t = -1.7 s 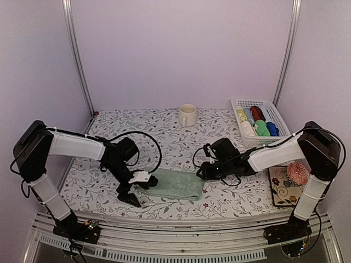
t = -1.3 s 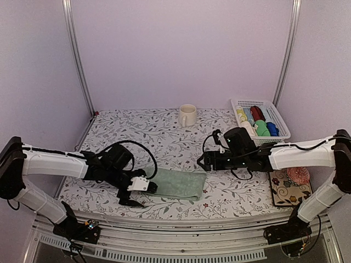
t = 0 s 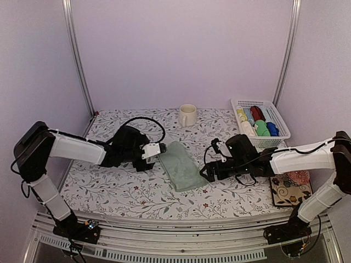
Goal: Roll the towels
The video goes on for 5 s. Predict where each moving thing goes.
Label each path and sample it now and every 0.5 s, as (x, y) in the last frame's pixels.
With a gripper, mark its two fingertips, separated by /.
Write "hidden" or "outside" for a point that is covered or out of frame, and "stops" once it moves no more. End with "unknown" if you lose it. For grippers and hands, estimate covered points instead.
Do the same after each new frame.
light green towel: (181, 167) (180, 167) (180, 167) (180, 167) (176, 171) (165, 180) (162, 181) stops
robot's left gripper: (149, 142)/(154, 163) (168, 182)/(164, 204) (175, 180)/(174, 200) (183, 182)/(183, 193) (175, 192)/(175, 193) (157, 201)/(157, 201) (151, 196)/(150, 205) (148, 197)/(146, 207) (146, 204)/(146, 205) (144, 204)/(144, 205) (143, 198)/(139, 214)
robot's right gripper: (200, 173)/(218, 168) (205, 180)/(222, 173) (218, 173)/(236, 167) (219, 175)/(237, 170) (215, 177)/(232, 166) (188, 206)/(193, 183) (176, 211)/(176, 191) (169, 213)/(168, 196) (171, 207)/(171, 206) (170, 208)/(170, 207) (169, 205)/(169, 204)

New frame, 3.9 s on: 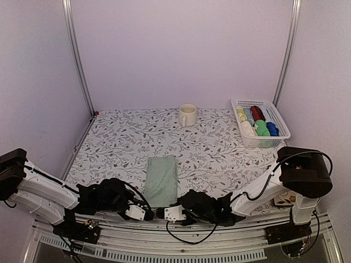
robot's left gripper: (146, 204)/(146, 205) (145, 204)/(144, 204) (143, 199)/(139, 214) (139, 203)/(136, 213) (143, 202)/(140, 211) (150, 197)/(148, 203) (150, 198)/(150, 198) (149, 202)/(148, 202) stops
robot's right gripper: (172, 207)/(172, 205) (171, 208)/(171, 207) (170, 204)/(170, 204) (166, 205)/(166, 204) (168, 202)/(168, 202) (170, 201)/(170, 201) (171, 201)/(172, 199) (183, 204)/(188, 187) (174, 211)/(174, 195) (167, 205)/(167, 192) (166, 203)/(165, 194)

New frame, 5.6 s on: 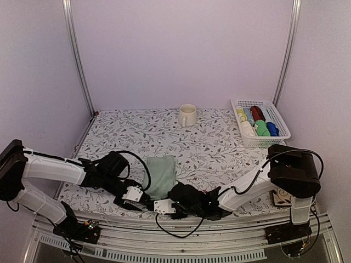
robot's left gripper: (147, 197)/(141, 210) (137, 199)/(133, 213) (139, 192)/(136, 205) (142, 193)/(140, 203) (144, 199)/(143, 199) (145, 203)/(144, 204) (145, 201)/(145, 202) (146, 200)/(146, 201) (146, 200)/(146, 201) (145, 198)/(141, 208) (136, 186)/(132, 208)
robot's right gripper: (164, 202)/(164, 200) (161, 202)/(161, 201) (160, 204)/(161, 203) (162, 204)/(162, 204) (162, 205)/(163, 203) (169, 197)/(173, 188) (175, 213)/(176, 196) (167, 210)/(167, 196) (167, 203)/(167, 198) (167, 200)/(167, 198) (164, 198)/(165, 196)

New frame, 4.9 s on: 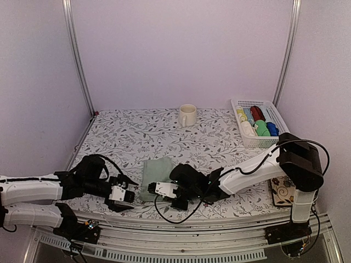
robot's left gripper: (138, 185)/(133, 208) (136, 190)/(133, 208) (140, 185)/(138, 198) (143, 192)/(143, 192) (145, 195)/(145, 196) (146, 195)/(146, 196) (145, 195)/(145, 195) (146, 193)/(143, 200) (137, 181)/(134, 201) (137, 186)/(135, 202) (140, 188)/(139, 200)
robot's right gripper: (165, 199)/(165, 197) (159, 199)/(160, 198) (160, 198)/(160, 197) (160, 198)/(161, 197) (172, 199)/(176, 190) (170, 207)/(173, 190) (165, 202)/(166, 187) (164, 195)/(165, 192) (163, 195)/(163, 193) (157, 200)/(158, 198) (160, 200)/(160, 199)

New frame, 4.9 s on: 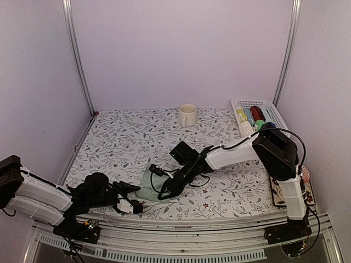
light green towel: (156, 182) (158, 184) (162, 183) (165, 181) (165, 180) (165, 180) (163, 178) (157, 181) (155, 183) (157, 183) (162, 182)
robot's left gripper: (140, 188)/(138, 201) (142, 193)/(141, 194) (147, 195)/(146, 197) (150, 193)/(150, 194) (151, 194)/(151, 195) (151, 194)/(151, 195) (145, 187)/(140, 202) (135, 187)/(133, 203) (137, 186)/(136, 200) (141, 189)/(141, 192) (147, 191)/(147, 192)
robot's right gripper: (160, 199)/(160, 198) (159, 200)/(160, 199) (169, 199)/(172, 192) (175, 210)/(178, 192) (168, 202)/(171, 184) (170, 193)/(171, 187) (167, 193)/(168, 189) (158, 197)/(158, 194) (156, 196)/(158, 194) (157, 196)/(158, 195) (165, 198)/(169, 189)

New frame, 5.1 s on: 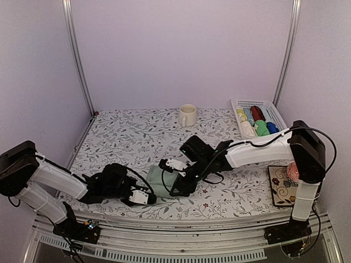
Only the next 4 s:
robot's left gripper: (147, 190)/(147, 191) (150, 187)/(150, 188) (152, 186)/(152, 187) (153, 187)/(153, 188) (144, 183)/(140, 196) (139, 180)/(138, 199) (142, 180)/(141, 199) (146, 181)/(146, 194) (147, 187)/(147, 189)
robot's right gripper: (171, 195)/(176, 185) (177, 198)/(182, 178) (168, 198)/(171, 178) (167, 187)/(168, 179) (166, 187)/(167, 183) (162, 186)/(163, 182) (160, 187)/(161, 183) (158, 189)/(159, 186) (158, 193)/(160, 186)

